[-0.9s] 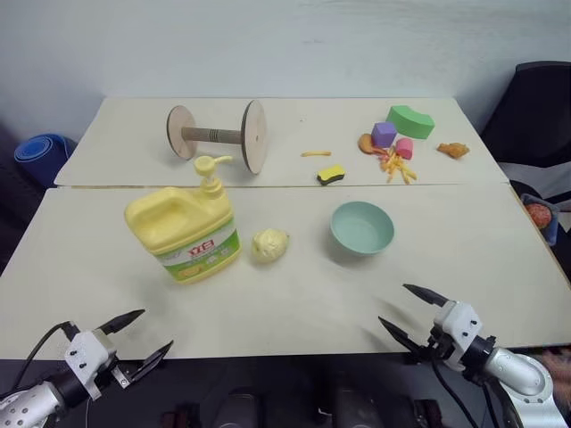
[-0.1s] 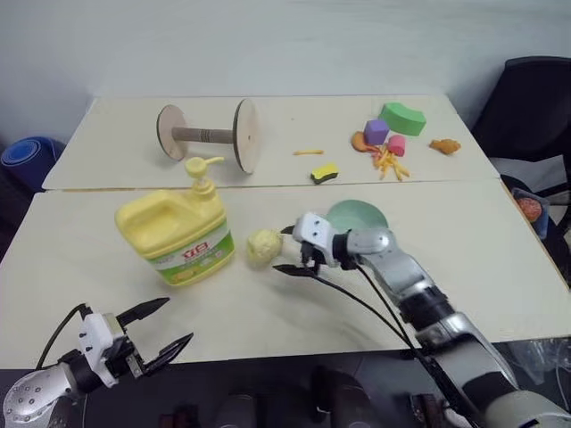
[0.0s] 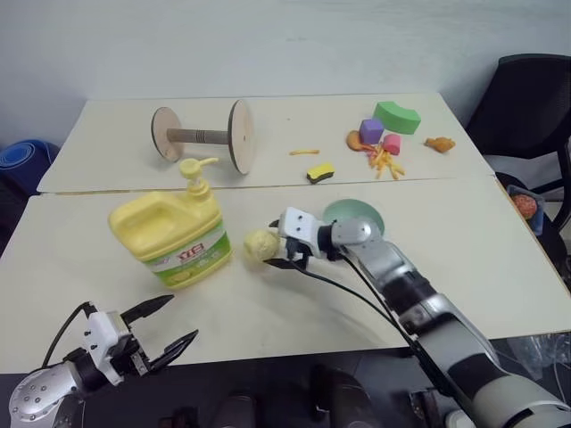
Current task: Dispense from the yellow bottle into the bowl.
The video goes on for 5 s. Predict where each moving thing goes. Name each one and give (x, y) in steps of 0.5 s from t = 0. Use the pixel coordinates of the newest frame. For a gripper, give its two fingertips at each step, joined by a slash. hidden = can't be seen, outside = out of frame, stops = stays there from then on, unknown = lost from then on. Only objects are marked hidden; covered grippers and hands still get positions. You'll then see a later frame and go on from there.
pale yellow toy cabbage: (261, 245) (247, 257) (366, 246) (439, 252) (447, 254) (449, 255) hidden hidden hidden hidden hidden
green bowl: (353, 225) (353, 225) (353, 225) (355, 225) (358, 225) (351, 225) (313, 182) (259, 157) (238, 158) (231, 158) (232, 160)
left gripper: (175, 295)/(199, 330) (185, 291)/(209, 324) (218, 277)/(239, 316) (236, 270)/(256, 311) (235, 266)/(255, 308) (220, 264)/(244, 305) (163, 153)/(177, 170) (187, 134)/(192, 139) (199, 139)/(203, 141) (199, 144)/(203, 147) (200, 149)/(203, 152)
right gripper: (262, 260)/(269, 226) (244, 274)/(248, 239) (353, 262)/(368, 231) (398, 262)/(419, 237) (348, 263)/(365, 234) (328, 247)/(335, 236) (297, 210)/(301, 202) (251, 192)/(253, 182) (231, 193)/(233, 183) (225, 192)/(227, 182) (226, 192)/(227, 182)

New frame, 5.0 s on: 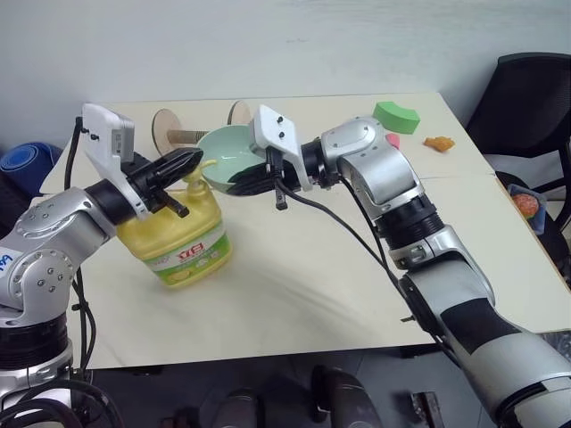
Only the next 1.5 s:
green bowl: (232, 160) (254, 162) (310, 202) (335, 230)
left gripper: (200, 149)/(203, 152) (206, 152)/(210, 155) (225, 228)/(228, 232) (227, 261)/(231, 265)
right gripper: (226, 192)/(227, 182) (246, 191)/(249, 181) (299, 228)/(301, 221) (321, 251)/(321, 242)

